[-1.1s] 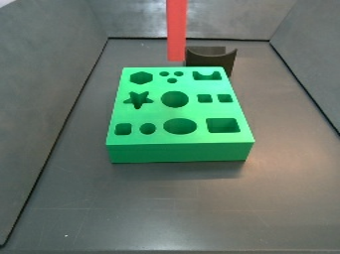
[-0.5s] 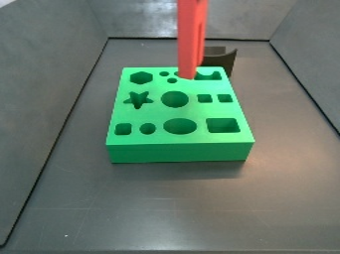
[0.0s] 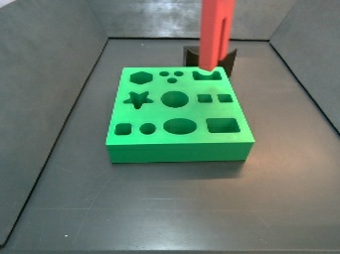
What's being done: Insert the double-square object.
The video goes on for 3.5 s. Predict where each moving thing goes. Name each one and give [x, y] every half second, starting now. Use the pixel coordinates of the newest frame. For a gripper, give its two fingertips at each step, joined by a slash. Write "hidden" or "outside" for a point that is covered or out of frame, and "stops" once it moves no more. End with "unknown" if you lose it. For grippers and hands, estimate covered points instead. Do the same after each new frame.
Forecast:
red double-square peg: [217, 11] [223, 19] [228, 28] [233, 39] [232, 49] [225, 58] [218, 66] [210, 75]
green board with shaped holes: [177, 110] [177, 110] [177, 110] [177, 110] [177, 110] [174, 110] [169, 110] [164, 109]
robot gripper: outside [225, 5]/[216, 1] [224, 14]/[217, 8] [225, 26]/[222, 20] [224, 37]/[222, 30] [217, 46]/[215, 39] [210, 56]/[208, 49] [202, 66]/[201, 58]

